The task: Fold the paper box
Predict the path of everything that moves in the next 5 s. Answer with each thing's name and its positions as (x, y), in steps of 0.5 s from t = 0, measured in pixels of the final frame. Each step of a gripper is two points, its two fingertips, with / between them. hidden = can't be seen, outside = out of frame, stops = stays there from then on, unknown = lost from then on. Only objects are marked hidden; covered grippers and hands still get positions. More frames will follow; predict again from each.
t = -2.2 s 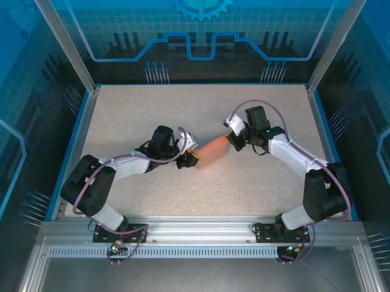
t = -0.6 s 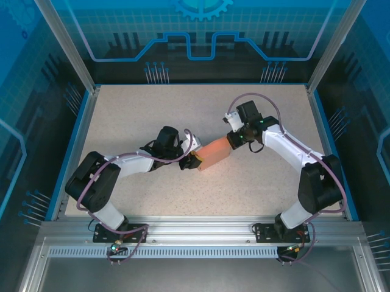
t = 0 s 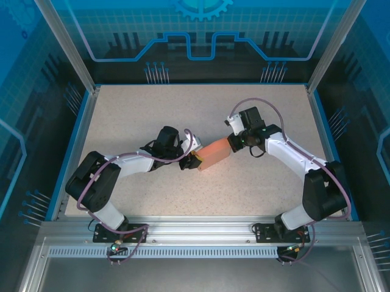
robot's left gripper: (199, 153)/(202, 160) (197, 151)/(202, 161) (192, 145)/(200, 156) (185, 153)/(193, 160) (189, 155)/(194, 159) (191, 155)/(193, 157) (192, 154)/(193, 155) (194, 152)/(194, 152) (196, 153)/(196, 153) (197, 154)/(199, 154) (194, 154)/(201, 155)

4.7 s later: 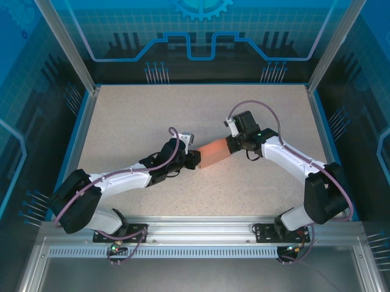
pink paper box: (213, 153) (212, 154) (212, 154) (211, 155) (208, 155) (207, 155) (207, 155) (206, 155) stops
robot's left gripper: (197, 154)/(200, 155) (192, 154)/(200, 155) (193, 155)/(197, 156) (196, 157)/(199, 157) (191, 156)/(196, 156) (183, 153)/(190, 154) (188, 156)/(195, 157) (189, 154)/(192, 154) (188, 150)/(188, 150) (188, 147)/(188, 147) (186, 147)/(186, 147)
robot's right gripper: (231, 141)/(231, 141) (227, 142)/(228, 142) (227, 142)/(227, 142) (228, 142)/(228, 141) (226, 142)/(226, 142) (225, 143)/(225, 142) (224, 143)/(224, 143) (225, 145)/(225, 145) (225, 150)/(225, 150) stops

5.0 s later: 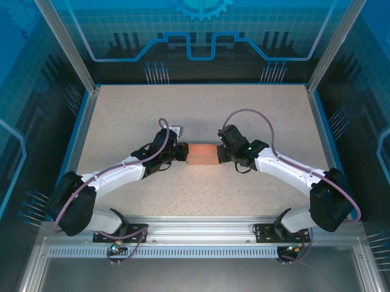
robot's left gripper: (186, 147)/(186, 147) (183, 147)/(183, 147) (181, 148)/(184, 149) (176, 144)/(187, 145) (179, 145)/(188, 146) (180, 150)/(189, 150) (180, 150)/(189, 150) (180, 150)/(189, 150) (179, 152)/(188, 152) stops
robot's right gripper: (224, 151)/(224, 150) (222, 150)/(222, 150) (221, 150)/(222, 150) (222, 150)/(222, 150) (222, 150)/(222, 150) (221, 151)/(223, 151) (219, 151)/(228, 148) (218, 143)/(228, 141) (218, 149)/(225, 148) stops

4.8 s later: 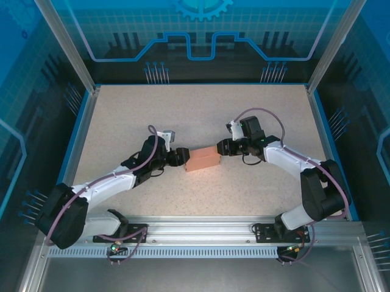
pink paper box: (202, 159) (203, 157) (203, 156) (203, 155) (203, 155) (203, 153) (202, 149) (204, 143) (205, 137) (206, 140) (207, 143)
robot's left gripper: (176, 152)/(188, 152) (180, 157)/(187, 157) (179, 156)/(189, 156) (178, 151)/(189, 150) (183, 150)/(189, 149) (183, 150)/(190, 149) (182, 142)/(189, 141) (184, 129)/(191, 128) (186, 132)/(193, 131) (189, 147)/(196, 147) (187, 149)/(197, 148)
robot's right gripper: (218, 149)/(224, 148) (218, 149)/(225, 148) (217, 148)/(224, 147) (217, 150)/(224, 149) (216, 150)/(223, 149) (214, 150)/(222, 150) (212, 140)/(219, 141) (212, 124)/(219, 124) (215, 131)/(221, 131) (217, 145)/(224, 145) (220, 148)/(229, 148)

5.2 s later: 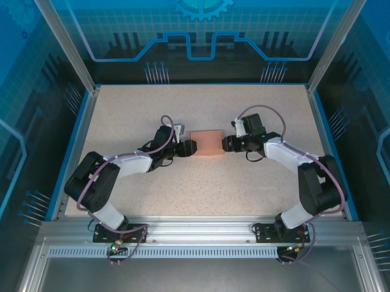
robot's left gripper: (184, 145)/(195, 145) (164, 131)/(181, 134) (138, 134)/(160, 135) (133, 137)/(155, 139) (132, 137)/(153, 139) (127, 137)/(147, 137) stops
robot's right gripper: (224, 145)/(233, 144) (240, 131)/(256, 127) (257, 133)/(281, 130) (258, 145)/(280, 142) (254, 139)/(276, 136) (253, 136)/(274, 133) (251, 139)/(271, 135) stops

